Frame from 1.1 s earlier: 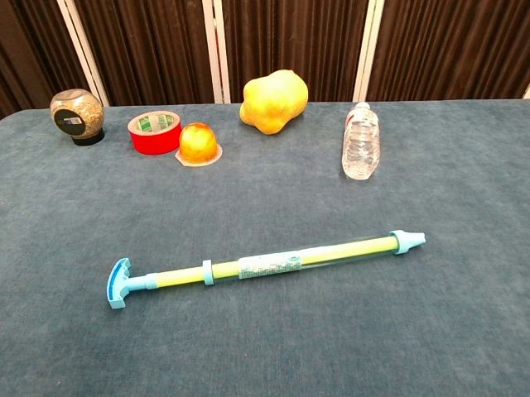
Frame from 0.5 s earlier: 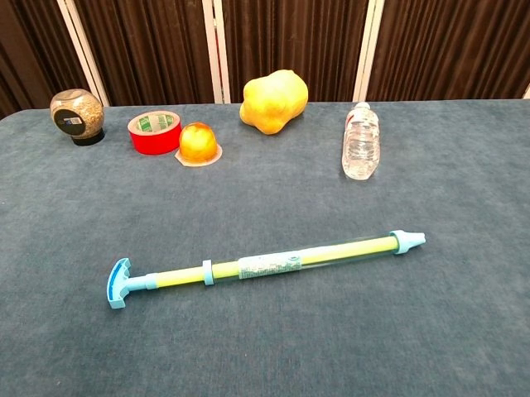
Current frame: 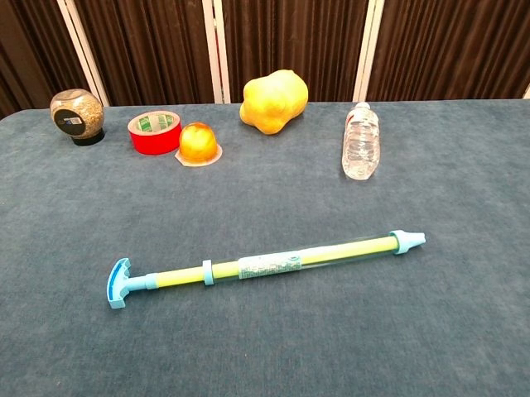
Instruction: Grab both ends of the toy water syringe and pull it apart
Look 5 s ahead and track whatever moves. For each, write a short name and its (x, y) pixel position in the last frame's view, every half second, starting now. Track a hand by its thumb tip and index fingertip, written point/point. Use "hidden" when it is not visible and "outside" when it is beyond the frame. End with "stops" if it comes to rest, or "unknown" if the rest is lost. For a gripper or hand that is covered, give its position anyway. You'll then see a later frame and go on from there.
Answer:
blue and green toy water syringe: (266, 264) (266, 264) (266, 264) (266, 264) (266, 264) (257, 253) (241, 226) (260, 224) (305, 244) (312, 238) (313, 234)
left robot hand: outside (101, 283)/(114, 225) (159, 287)/(162, 239) (163, 297)/(160, 265) (169, 294)/(161, 271) (167, 282)/(157, 267) (161, 251)/(150, 237) (176, 242)/(166, 228) (200, 248)/(192, 232) (205, 242)/(196, 225) (205, 238)/(196, 222)

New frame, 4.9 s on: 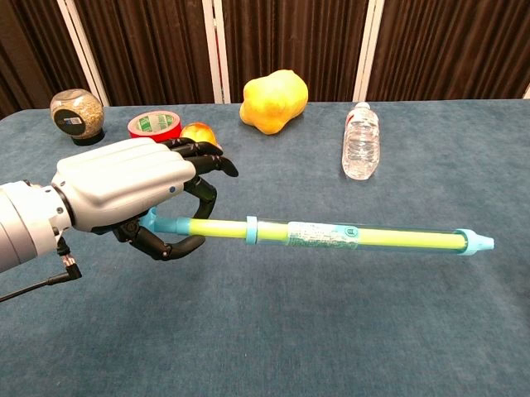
blue and green toy water syringe: (313, 234) (316, 235) (326, 232) (325, 232) (331, 225) (344, 212) (359, 186) (375, 170) (384, 169) (412, 220) (417, 243)
left robot hand: (205, 238)/(195, 222) (206, 237)/(198, 221) (210, 235)/(202, 218) (208, 233)/(200, 217) (208, 235)/(200, 218) (195, 227)/(187, 211) (162, 210)/(157, 194) (140, 203)/(135, 187) (137, 203)/(134, 186) (120, 244)/(169, 158) (81, 245)/(135, 135)
right robot hand: outside (493, 278)/(476, 225) (462, 270)/(455, 232) (460, 256)/(455, 232) (469, 242)/(465, 219) (491, 228)/(489, 207) outside outside outside outside outside

